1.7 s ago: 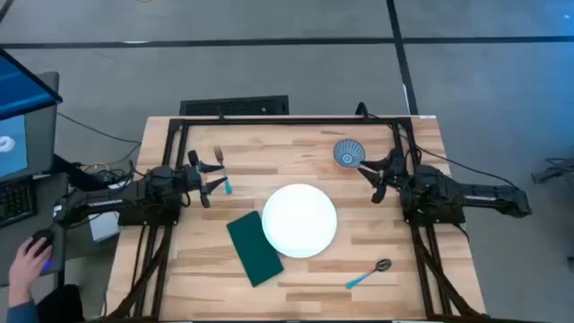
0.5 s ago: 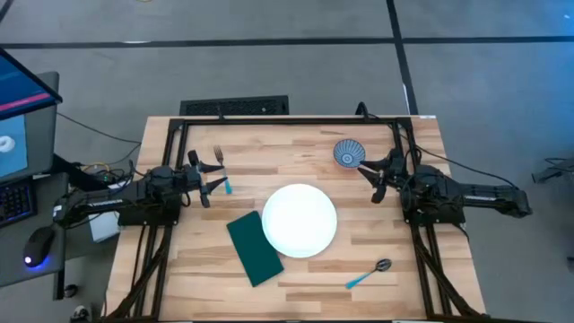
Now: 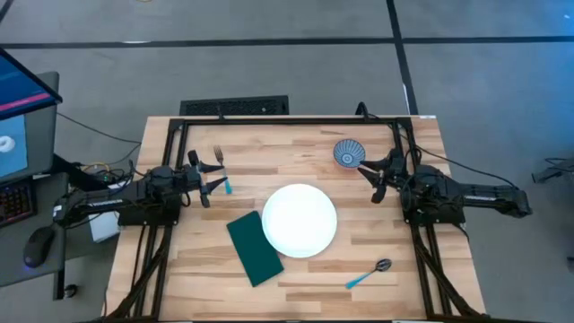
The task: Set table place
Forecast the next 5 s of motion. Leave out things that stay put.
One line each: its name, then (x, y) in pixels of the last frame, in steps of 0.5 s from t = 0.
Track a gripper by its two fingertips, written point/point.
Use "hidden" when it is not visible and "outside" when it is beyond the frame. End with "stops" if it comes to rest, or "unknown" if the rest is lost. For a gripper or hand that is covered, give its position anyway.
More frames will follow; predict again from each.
robot's right gripper: (358, 168)/(360, 162) (358, 168)/(360, 162) (358, 168)/(360, 162) (358, 168)/(360, 161) (365, 157)/(367, 151) (367, 141)/(371, 138) (362, 141)/(368, 140) (359, 147)/(365, 146) (359, 150)/(365, 149) (360, 154)/(362, 153) (359, 148)/(360, 147)

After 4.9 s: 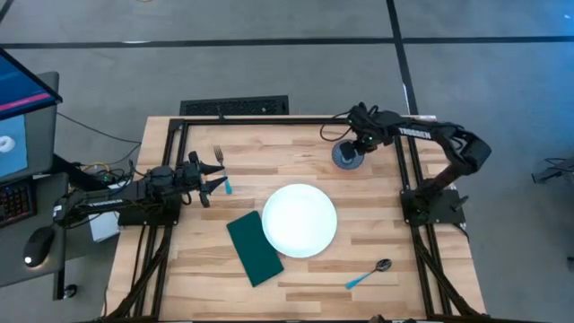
blue patterned bowl: (347, 154) (326, 173) (305, 193) (298, 210) (300, 215) stops
robot's right gripper: (359, 151)/(360, 150) (342, 145)/(343, 144) (309, 175)/(310, 173) (302, 199)/(303, 198) (304, 202)/(305, 201) (308, 205)/(310, 201) (309, 206)/(311, 202) (307, 207)/(308, 204) (307, 208)/(308, 203) (307, 211)/(310, 199) (312, 196)/(316, 182)

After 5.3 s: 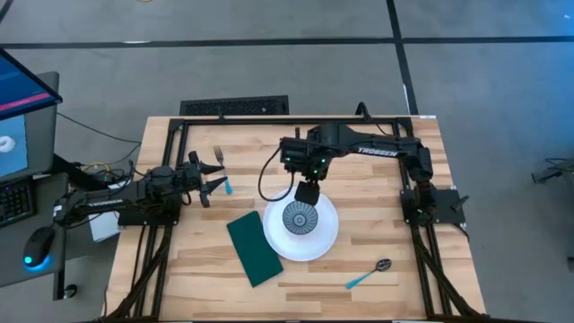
robot's left gripper: (225, 168)/(228, 177) (225, 168)/(228, 177) (224, 166)/(227, 175) (212, 156)/(218, 163) (215, 150)/(221, 157) (213, 147)/(219, 154) (214, 148)/(221, 155) (219, 141)/(225, 147) (214, 131)/(220, 137) (215, 142)/(221, 147) (214, 143)/(219, 148)
robot's right gripper: (307, 193)/(311, 179) (306, 193)/(309, 179) (275, 179)/(279, 166) (270, 161)/(275, 149) (273, 159)/(277, 146) (290, 131)/(295, 117) (324, 151)/(328, 139) (330, 171)/(332, 158) (330, 174)/(332, 162) stops

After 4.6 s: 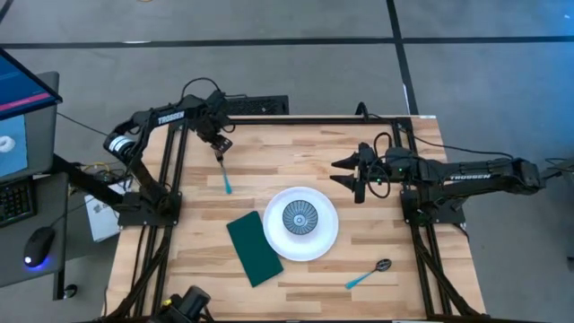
fork with turquoise handle: (223, 170) (224, 170) (224, 171) (226, 170) (235, 164) (245, 158) (283, 150) (307, 163) (314, 165) stops
robot's left gripper: (214, 144)/(220, 149) (215, 143)/(220, 148) (216, 148)/(221, 153) (214, 154)/(218, 157) (223, 159)/(223, 159) (238, 137)/(238, 137) (276, 125)/(276, 125) (300, 138)/(300, 138) stops
robot's right gripper: (330, 176)/(332, 164) (330, 177)/(332, 165) (330, 178)/(332, 166) (330, 179)/(332, 167) (331, 179)/(333, 167) (331, 178)/(333, 166) (330, 175)/(332, 163) (328, 175)/(331, 166) (319, 192)/(322, 182) (320, 189)/(320, 188) (319, 191)/(320, 191)

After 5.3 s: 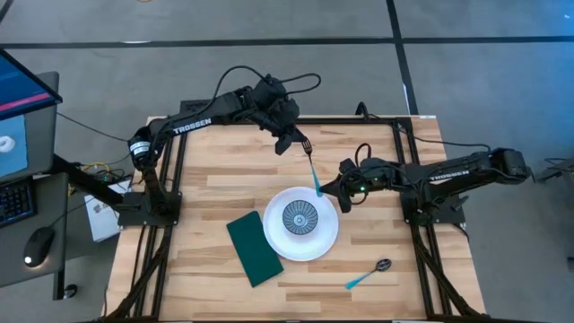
fork with turquoise handle: (312, 167) (312, 167) (312, 167) (311, 165) (316, 171) (334, 182) (348, 195) (348, 210) (345, 218) stops
robot's left gripper: (305, 137)/(305, 137) (305, 137)/(305, 137) (306, 137)/(306, 140) (300, 132)/(300, 137) (285, 120)/(286, 125) (271, 136)/(272, 141) stops
robot's right gripper: (319, 191)/(319, 191) (319, 191)/(319, 190) (319, 191)/(320, 191) (319, 188)/(319, 188) (324, 194)/(324, 194) (346, 206)/(346, 206) (353, 218)/(353, 218) (352, 233)/(352, 233) (346, 241)/(346, 241) stops

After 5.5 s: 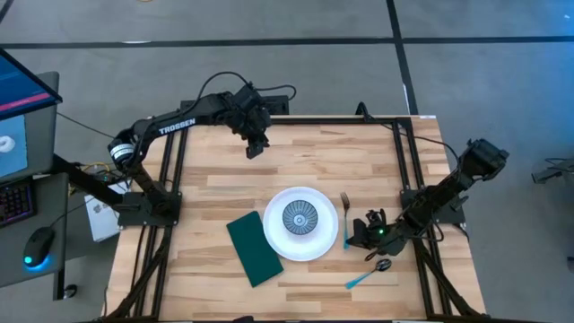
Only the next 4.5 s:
robot's left gripper: (268, 142)/(269, 146) (268, 142)/(269, 146) (268, 142)/(269, 146) (268, 142)/(269, 146) (272, 130)/(272, 135) (248, 128)/(249, 133) (245, 160)/(245, 165) (248, 174)/(248, 179) stops
robot's right gripper: (347, 242)/(348, 243) (347, 242)/(348, 243) (346, 242)/(349, 243) (345, 241)/(350, 243) (345, 220)/(349, 220) (350, 200)/(351, 195) (361, 199)/(363, 194) (376, 235)/(380, 232) (386, 257)/(390, 253) (387, 258)/(392, 254)

